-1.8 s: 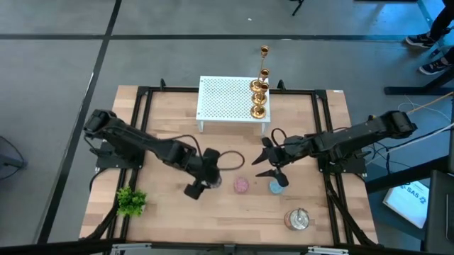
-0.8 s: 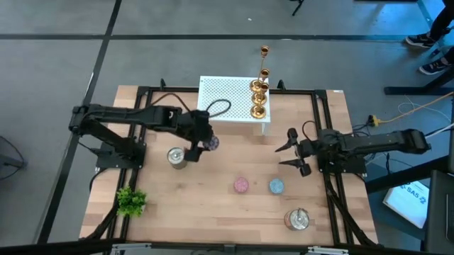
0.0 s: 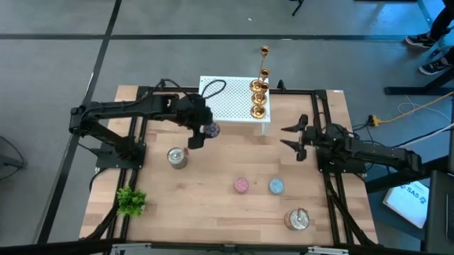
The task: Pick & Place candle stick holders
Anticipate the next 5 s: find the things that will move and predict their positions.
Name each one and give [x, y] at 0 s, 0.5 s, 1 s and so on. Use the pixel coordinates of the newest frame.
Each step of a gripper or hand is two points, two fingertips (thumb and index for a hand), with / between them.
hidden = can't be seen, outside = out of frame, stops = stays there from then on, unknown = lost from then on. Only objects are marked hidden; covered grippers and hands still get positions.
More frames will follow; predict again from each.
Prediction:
purple patterned candle tin: [211, 130] [214, 120] [220, 108] [230, 90] [236, 82] stops
human hand: outside outside outside [211, 243]/[203, 233] [214, 239]/[206, 231] [215, 237]/[209, 228] [212, 237]/[206, 228] [201, 244]/[194, 232] outside outside outside
robot's left gripper: [213, 123]/[213, 136] [213, 111]/[215, 125] [220, 100]/[223, 112] [231, 80]/[235, 91] [233, 76]/[237, 87] [236, 78]/[241, 89] [236, 78]/[241, 90] [223, 74]/[228, 87] [215, 100]/[218, 115] [214, 128]/[215, 145] [236, 147]/[236, 163]

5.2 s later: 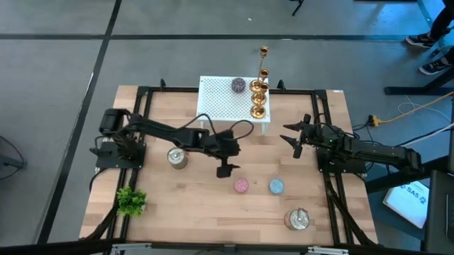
pink patterned candle tin: [241, 185] [241, 185] [241, 185] [241, 185] [241, 185] [241, 185] [242, 183] [241, 171] [240, 159] [238, 146] [236, 134]
robot's left gripper: [241, 151]/[240, 167] [249, 151]/[246, 169] [250, 163]/[242, 182] [245, 170]/[240, 188] [244, 176]/[239, 194] [245, 178]/[239, 194] [245, 178]/[242, 190] [245, 165]/[242, 178] [241, 155]/[238, 170] [240, 144]/[236, 158] [239, 128]/[238, 142]

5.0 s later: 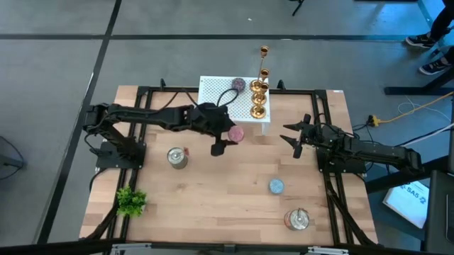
pink patterned candle tin: [236, 134] [234, 115] [233, 99] stops
robot's left gripper: [239, 128]/[238, 142] [234, 103]/[239, 116] [233, 96]/[240, 106] [237, 96]/[244, 107] [237, 96]/[243, 107] [236, 94]/[242, 106] stops

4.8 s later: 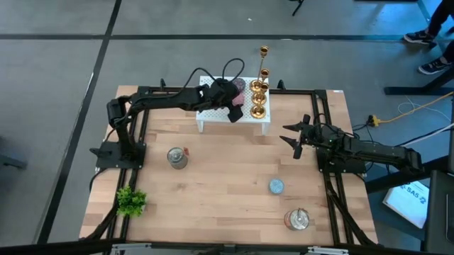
robot's left gripper: [235, 92]/[243, 105] [235, 88]/[242, 101] [245, 112]/[247, 126] [242, 142]/[241, 159] [225, 153]/[222, 170] [217, 145]/[216, 161] [217, 138]/[217, 154] stops
robot's right gripper: [280, 137]/[283, 127] [280, 137]/[283, 127] [280, 137]/[283, 127] [280, 137]/[283, 127] [280, 137]/[283, 127] [280, 135]/[283, 125] [282, 140]/[284, 129] [278, 142]/[281, 134] [299, 158]/[304, 151] [302, 165]/[307, 158] [295, 171]/[298, 162]

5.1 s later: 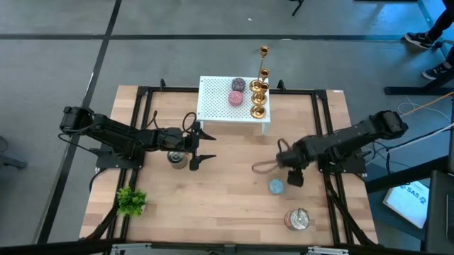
blue patterned candle tin: [276, 186] [272, 186] [255, 185] [243, 184] [243, 185] [243, 185] [241, 184] [232, 178] [224, 170] [221, 166] [221, 166]
robot's right gripper: [293, 175]/[294, 165] [284, 187]/[284, 177] [263, 187]/[262, 177] [238, 171]/[237, 160] [249, 173]/[247, 163] [261, 187]/[260, 176] [249, 193]/[250, 183] [236, 181]/[237, 172] [231, 173]/[231, 163] [253, 177]/[252, 166] [270, 174]/[267, 163]

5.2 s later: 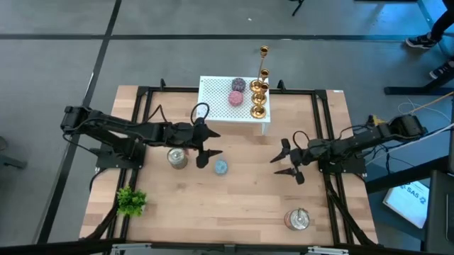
blue patterned candle tin: [221, 166] [221, 166] [221, 166] [221, 166] [221, 166] [221, 166] [221, 166] [221, 168] [221, 167] [221, 157] [221, 147]
robot's left gripper: [221, 136]/[223, 151] [219, 136]/[221, 150] [218, 142]/[218, 158] [224, 156]/[223, 170] [223, 158]/[220, 173] [222, 157]/[221, 171] [224, 160]/[222, 174] [222, 163]/[220, 176] [222, 162]/[220, 174] [221, 157]/[219, 170] [225, 137]/[225, 151]
robot's right gripper: [273, 173]/[270, 163] [277, 162]/[274, 152] [278, 149]/[279, 138] stops

